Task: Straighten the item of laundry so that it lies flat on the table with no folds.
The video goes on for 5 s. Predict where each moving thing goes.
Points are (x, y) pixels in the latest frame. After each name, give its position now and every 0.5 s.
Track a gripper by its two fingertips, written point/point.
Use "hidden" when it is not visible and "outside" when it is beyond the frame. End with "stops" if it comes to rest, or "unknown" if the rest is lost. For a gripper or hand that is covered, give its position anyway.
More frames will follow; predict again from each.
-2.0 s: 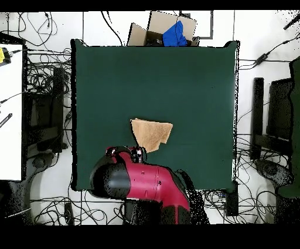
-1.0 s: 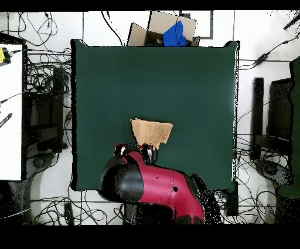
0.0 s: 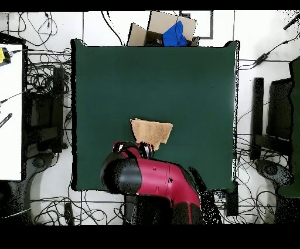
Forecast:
gripper: (131, 142)/(142, 142) (133, 139)/(143, 139) (135, 126)/(146, 126) (136, 117)/(146, 117) (134, 112)/(144, 112) (131, 111)/(141, 111) (131, 111)/(141, 111) (131, 111)/(141, 111) (130, 114)/(140, 114) (130, 114)/(139, 114) (127, 111)/(137, 111)

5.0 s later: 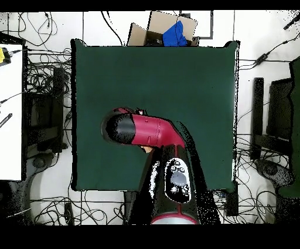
gripper: (127, 111)/(137, 111) (122, 111)/(132, 111) (125, 112)/(135, 112) (128, 114)/(138, 114) (128, 117)/(138, 117) (131, 121)/(140, 121) (132, 122)/(141, 122) (130, 121)/(139, 120) (128, 119)/(137, 119) (127, 119)/(136, 119) (124, 120)/(133, 120)

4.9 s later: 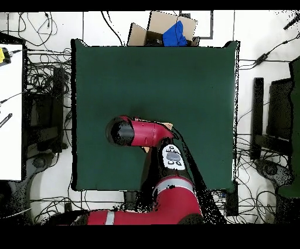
gripper: (125, 120)/(134, 119) (121, 120)/(130, 120) (118, 121)/(127, 120) (120, 120)/(129, 119) (125, 122)/(134, 121) (129, 126)/(138, 126) (129, 128)/(138, 127) (130, 125)/(138, 124) (137, 122)/(137, 122) (137, 122)/(137, 122) (144, 120)/(144, 120)

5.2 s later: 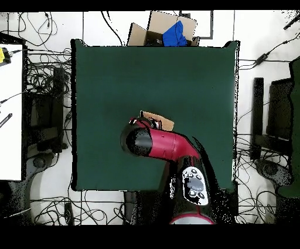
tan towel: (154, 131) (157, 131) (158, 132) (164, 128) (168, 127) (174, 131) (175, 133) (178, 137) (180, 139) (181, 139) (185, 143)
gripper: (149, 120)/(149, 120) (152, 125)/(152, 125) (159, 131)/(159, 131) (171, 137)/(171, 137) (180, 139)/(180, 139) (185, 140)/(185, 140) (182, 144)/(182, 144) (187, 149)/(187, 149) (190, 151)/(190, 151) (192, 150)/(192, 150) (195, 156)/(195, 156)

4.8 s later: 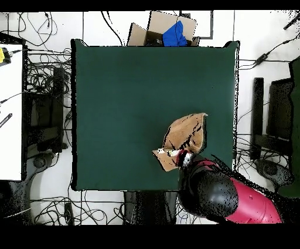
tan towel: (182, 140) (188, 148) (189, 147) (187, 146) (184, 144) (180, 140) (174, 139) (169, 140) (162, 140) (158, 140) (156, 140)
gripper: (193, 153)/(193, 153) (196, 159)/(196, 159) (198, 160)/(198, 160) (189, 159)/(189, 159) (177, 151)/(177, 151) (172, 149)/(172, 149) (171, 146)/(171, 146) (153, 144)/(153, 144) (136, 140)/(136, 140) (131, 138)/(131, 138) (128, 137)/(128, 137)

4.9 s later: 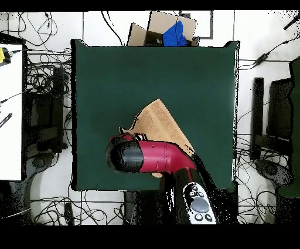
tan towel: (157, 140) (154, 140) (150, 141) stops
gripper: (129, 137)/(129, 137) (126, 139)/(126, 139) (120, 135)/(130, 133) (119, 133)/(129, 132) (115, 135)/(125, 133) (113, 135)/(123, 134) (119, 138)/(129, 137) (135, 132)/(146, 132) (150, 126)/(160, 127) (157, 125)/(166, 127) (159, 126)/(159, 126)

